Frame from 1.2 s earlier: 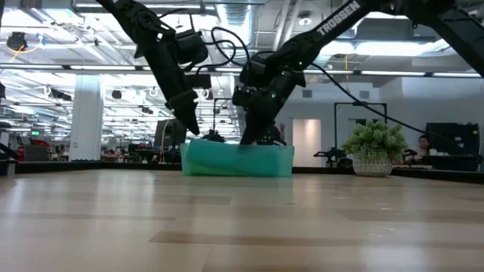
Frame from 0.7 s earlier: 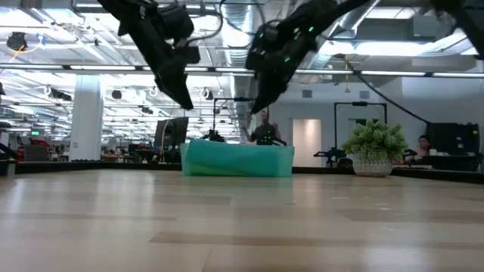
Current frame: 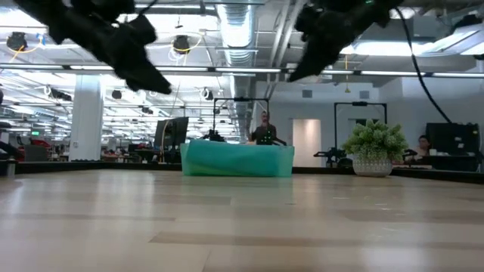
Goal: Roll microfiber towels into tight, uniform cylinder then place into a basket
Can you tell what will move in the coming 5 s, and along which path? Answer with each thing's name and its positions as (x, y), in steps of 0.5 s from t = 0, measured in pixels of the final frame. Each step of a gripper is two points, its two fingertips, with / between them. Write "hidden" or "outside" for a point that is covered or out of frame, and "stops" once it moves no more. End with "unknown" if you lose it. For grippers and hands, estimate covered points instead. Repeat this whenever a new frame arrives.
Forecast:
robot's left gripper: (171, 91)/(170, 86) (143, 84)/(137, 76) (124, 71)/(113, 62) (119, 61)/(110, 55) (116, 53)/(115, 53) (116, 53)/(116, 53) (119, 59)/(119, 59) (120, 54)/(120, 54) (120, 61)/(120, 61) stops
robot's right gripper: (282, 78)/(282, 79) (306, 86)/(306, 87) (319, 82)/(318, 83) (340, 75)/(339, 77) (365, 48)/(364, 50) (381, 55)/(380, 56) (379, 65)/(377, 66) stops

